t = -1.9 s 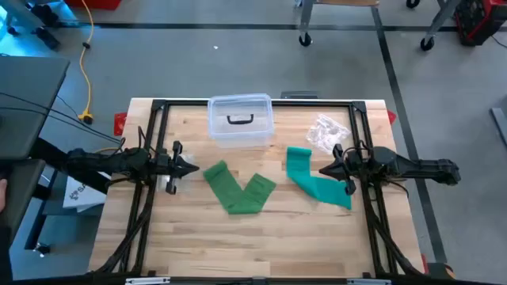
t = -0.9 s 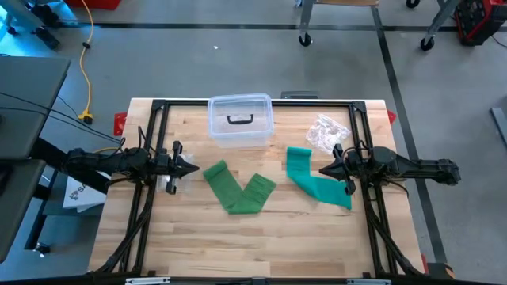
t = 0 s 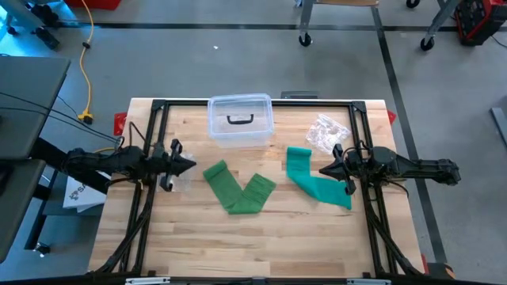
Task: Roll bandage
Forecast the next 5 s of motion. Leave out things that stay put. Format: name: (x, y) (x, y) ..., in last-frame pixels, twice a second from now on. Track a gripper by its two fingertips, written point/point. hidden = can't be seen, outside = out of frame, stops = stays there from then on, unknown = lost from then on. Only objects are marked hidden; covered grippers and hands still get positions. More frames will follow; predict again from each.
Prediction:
robot's left gripper: (196, 163)/(196, 163) (203, 160)/(203, 160) (213, 180)/(213, 180) (198, 174)/(204, 180) (201, 169)/(209, 175) (202, 172)/(209, 178) (203, 175)/(210, 177) (206, 173)/(211, 173) stops

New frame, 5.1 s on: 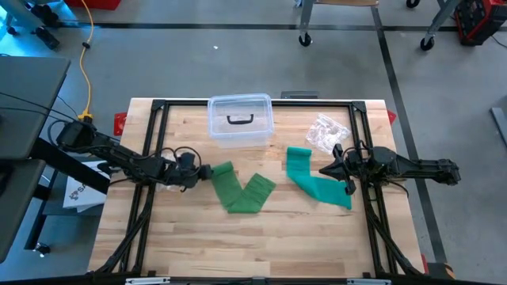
robot's left gripper: (208, 172)/(212, 171) (210, 173)/(214, 172) (212, 171)/(214, 171) (219, 170)/(219, 170) (221, 166)/(221, 166) (226, 167)/(226, 167) (222, 168)/(222, 168) (221, 166)/(221, 166) (222, 162)/(222, 162) (211, 186)/(211, 186) (206, 186)/(206, 186)
robot's right gripper: (319, 171)/(319, 171) (319, 171)/(319, 171) (319, 171)/(319, 171) (319, 171)/(319, 171) (319, 171)/(319, 171) (319, 171)/(319, 171) (319, 168)/(319, 168) (326, 177)/(326, 177) (283, 193)/(282, 188) (261, 198)/(258, 188) (248, 212)/(242, 203)

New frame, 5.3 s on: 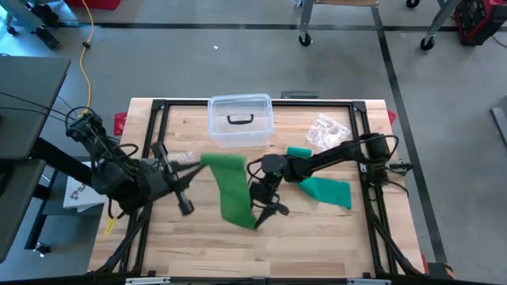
green elastic bandage: (233, 188) (223, 155) (222, 145) (226, 150) (231, 155) (236, 153) (240, 152) (243, 151) (239, 153) (245, 177) (246, 195)
robot's left gripper: (207, 160)/(207, 160) (203, 132)/(203, 132) (206, 135)/(206, 135) (213, 143)/(213, 143) (214, 144)/(214, 144) (214, 145)/(214, 145) (204, 127)/(204, 127) (214, 120)/(214, 120) (220, 128)/(220, 128) (230, 156)/(230, 156) (230, 181)/(230, 181)
robot's right gripper: (255, 228)/(245, 223) (260, 230)/(253, 224) (248, 189)/(247, 182) (244, 175)/(245, 165) (251, 173)/(252, 165) (244, 175)/(243, 168) (253, 187)/(253, 186) (272, 194)/(272, 194) (265, 190)/(265, 190) (271, 187)/(271, 187) (261, 203)/(261, 203)

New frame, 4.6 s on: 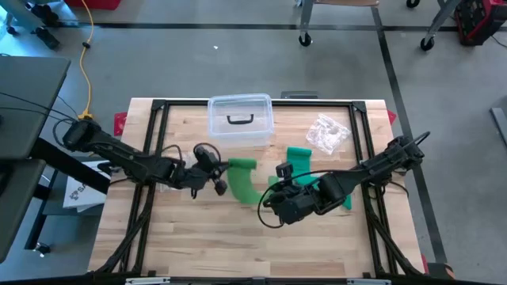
green elastic bandage: (246, 183) (246, 198) (248, 192) (240, 176) (232, 159) (223, 142) (238, 156) (250, 168) (255, 177) (253, 185) (252, 193)
robot's left gripper: (231, 165)/(231, 165) (230, 183)/(230, 183) (232, 182)/(232, 182) (232, 167)/(232, 167) (211, 132)/(211, 132) (189, 110)/(189, 110) (210, 135)/(210, 135) (231, 172)/(231, 172) (232, 192)/(232, 192) (228, 198)/(228, 198) (221, 215)/(221, 215)
robot's right gripper: (271, 189)/(271, 189) (261, 206)/(261, 206) (258, 195)/(258, 195) (264, 207)/(264, 207) (267, 214)/(267, 214) (268, 215)/(268, 215) (261, 184)/(261, 184) (259, 154)/(259, 154) (271, 141)/(271, 141) (277, 154)/(277, 154) (280, 154)/(280, 154)

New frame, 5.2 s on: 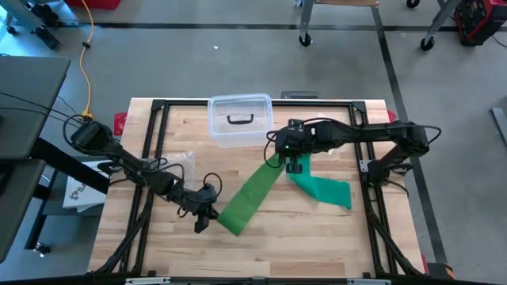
green elastic bandage: (251, 196) (242, 206) (238, 212) (252, 202) (256, 187) (256, 185) (255, 183) (254, 182) (253, 183) (255, 180) (256, 179)
robot's left gripper: (220, 218)/(220, 218) (220, 216)/(220, 216) (219, 213)/(219, 213) (238, 198)/(238, 198) (239, 186)/(239, 186) (239, 185)/(239, 185) (239, 182)/(239, 182) (239, 183)/(239, 183) (239, 185)/(239, 186) (229, 177)/(231, 181) (229, 163)/(229, 172)
robot's right gripper: (284, 148)/(284, 148) (301, 150)/(303, 140) (297, 150)/(301, 142) (283, 208)/(281, 197) (269, 205)/(269, 194) (264, 196)/(264, 186) (260, 189)/(261, 181) (262, 186)/(262, 185) (262, 186)/(262, 186) (266, 186)/(266, 186) (273, 183)/(273, 183)

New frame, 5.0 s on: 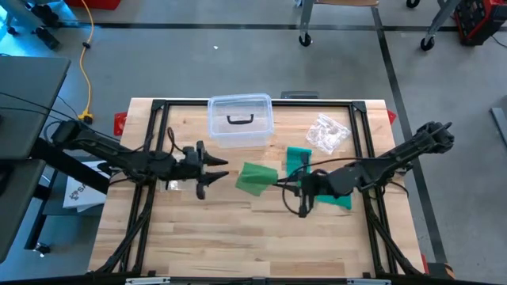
green elastic bandage: (256, 179) (257, 181) (260, 176) (263, 175) (264, 177) (263, 179) (262, 180) (263, 177) (264, 173) (266, 176) (269, 192)
robot's left gripper: (229, 163)/(229, 172) (255, 175)/(254, 188) (259, 179)/(259, 179) (258, 207)/(258, 207) (260, 197)/(259, 202) (248, 194)/(247, 203) (259, 190)/(257, 200) (260, 186)/(258, 198) (260, 176)/(257, 191) (241, 169)/(242, 186) (249, 179)/(250, 196)
robot's right gripper: (273, 183)/(273, 183) (274, 184)/(274, 184) (280, 181)/(280, 181) (284, 165)/(284, 165) (283, 170)/(283, 170) (282, 175)/(282, 175) (282, 174)/(282, 174) (282, 173)/(282, 173) (282, 174)/(282, 174) (286, 180)/(286, 180) (289, 188)/(289, 188)

